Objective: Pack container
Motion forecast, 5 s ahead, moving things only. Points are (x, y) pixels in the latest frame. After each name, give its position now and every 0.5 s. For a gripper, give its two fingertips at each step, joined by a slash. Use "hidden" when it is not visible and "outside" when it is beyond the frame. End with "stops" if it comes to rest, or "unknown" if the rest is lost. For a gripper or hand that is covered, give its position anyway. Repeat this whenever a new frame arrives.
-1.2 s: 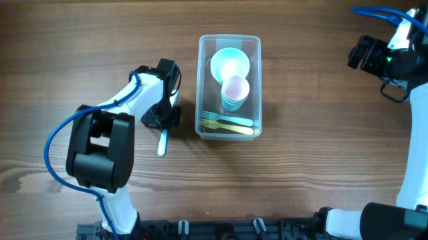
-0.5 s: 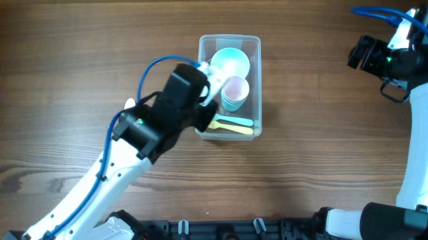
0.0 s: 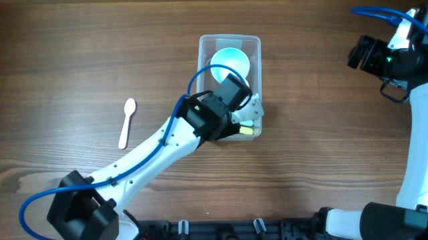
white plastic spoon: (127, 123) (127, 123) (127, 123) (128, 123) (129, 123) hidden hidden (227, 119) stops
robot's left gripper: (228, 113)/(229, 114) (212, 91)/(229, 122) (93, 114)/(123, 105) (113, 118)/(135, 116) (124, 121)/(128, 120) (187, 83)/(188, 84) (234, 110)/(235, 117) (99, 73)/(140, 68) (47, 96)/(80, 72) stops
robot's right gripper: (353, 55)/(390, 70) (353, 55)/(390, 70) (353, 55)/(390, 70) (353, 55)/(390, 70) (353, 55)/(390, 70) (353, 55)/(390, 70) (353, 55)/(390, 70) (353, 55)/(390, 70) (353, 55)/(390, 70) (319, 88)/(361, 91) (303, 136)/(338, 137)

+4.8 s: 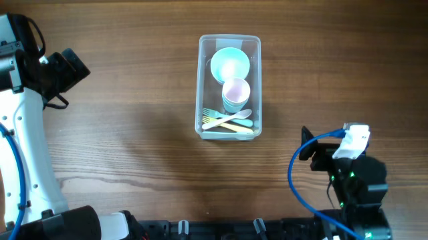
robot's left gripper: (47, 96)/(80, 71) (47, 96)/(80, 71) (47, 96)/(80, 71) (50, 81)/(87, 59) (104, 121)/(143, 120) (104, 141)/(143, 142) (122, 144)/(156, 147) (127, 153)/(160, 156) stops
robot's right gripper: (306, 129)/(341, 130) (299, 141)/(332, 142) stops

